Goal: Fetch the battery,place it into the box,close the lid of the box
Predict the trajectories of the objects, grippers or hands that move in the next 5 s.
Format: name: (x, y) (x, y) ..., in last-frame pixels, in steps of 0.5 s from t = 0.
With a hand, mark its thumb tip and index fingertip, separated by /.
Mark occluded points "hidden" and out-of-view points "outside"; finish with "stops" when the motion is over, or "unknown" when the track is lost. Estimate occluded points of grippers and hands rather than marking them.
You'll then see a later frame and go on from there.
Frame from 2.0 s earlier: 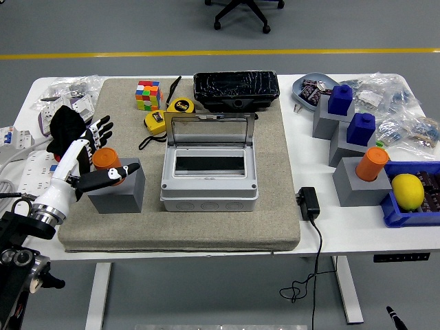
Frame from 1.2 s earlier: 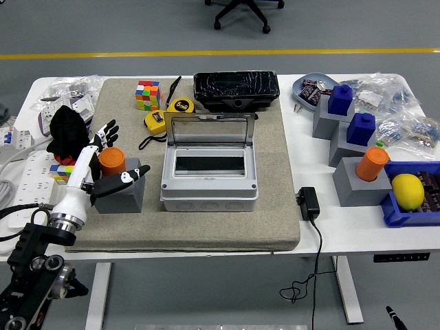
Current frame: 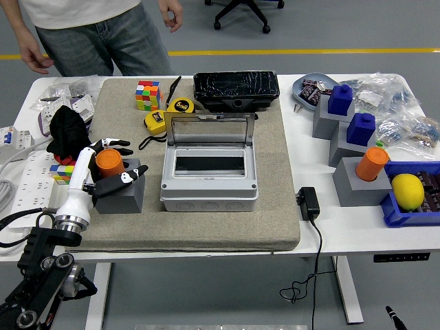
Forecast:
orange cylindrical battery: (111, 167) (110, 171) (109, 169) (105, 159) (111, 145) (145, 143) (194, 163) (197, 159) (198, 156) (206, 159) (208, 162)
left robot hand: (147, 167)/(129, 144) (146, 168)/(126, 160) (146, 165)/(124, 158) (145, 154)/(121, 147) (153, 142)/(130, 134) (183, 149)/(166, 134) (227, 174)/(214, 151) (227, 169)/(216, 151) (228, 166)/(217, 149) (236, 170)/(225, 152) (247, 174)/(227, 151)
human hand on the left: (53, 63)/(48, 73) (115, 34)/(115, 39) (149, 29)/(150, 34) (145, 37)/(147, 42) (137, 34)/(144, 39) outside outside outside (158, 6)/(152, 9) (149, 34)/(148, 39) (147, 36)/(148, 41)
human hand on the right: (168, 25)/(171, 31) (189, 81)/(192, 87) (200, 120)/(195, 137) stops

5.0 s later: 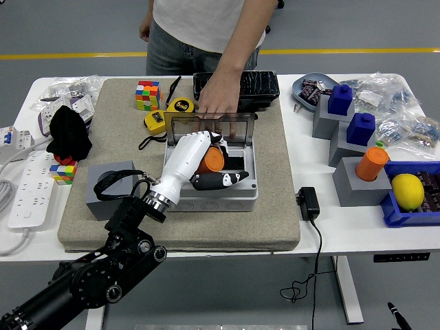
orange cylindrical battery: (208, 162) (199, 167) hidden hidden hidden hidden hidden hidden hidden hidden hidden
transparent box lid: (210, 129) (210, 129) (210, 129) (210, 129) (210, 129) (210, 129) (210, 131) (210, 143) (210, 159) stops
left robot hand: (247, 174)/(227, 151) (250, 173)/(240, 139) (274, 151)/(260, 111) (257, 137)/(239, 94) (247, 138)/(214, 98) (256, 148)/(226, 112) (262, 151)/(233, 115) (265, 165)/(236, 138) (264, 174)/(234, 146) (252, 133)/(230, 119) (190, 89)/(189, 86)
human hand on the right: (199, 121)/(195, 138) (199, 121)/(195, 138) (199, 121)/(195, 138) (199, 121)/(195, 138) (199, 121)/(195, 138) (199, 121)/(195, 138) (199, 121)/(195, 138) (198, 120)/(195, 137) (197, 119)/(195, 136) (159, 106)/(157, 119) (14, 56)/(5, 55)

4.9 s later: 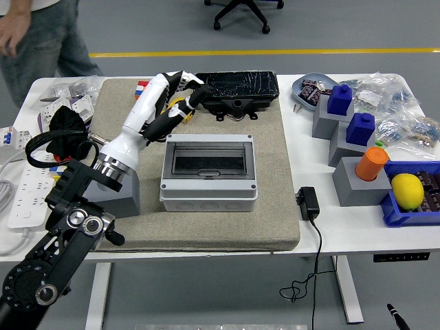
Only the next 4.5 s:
left robot hand: (209, 89)/(208, 87) (112, 85)/(111, 80) (77, 101)/(65, 95) (49, 98)/(74, 100) (46, 93)/(89, 98) (49, 92)/(84, 97) (45, 89)/(66, 89) (41, 85)/(61, 81) (41, 82)/(68, 83) (42, 81)/(60, 78)
right robot hand: (388, 305)/(395, 329) (393, 304)/(397, 329) (396, 303)/(399, 328) (395, 303)/(399, 329) (393, 303)/(397, 329) (391, 300)/(395, 325) (390, 294)/(395, 319) (389, 288)/(394, 313) stops

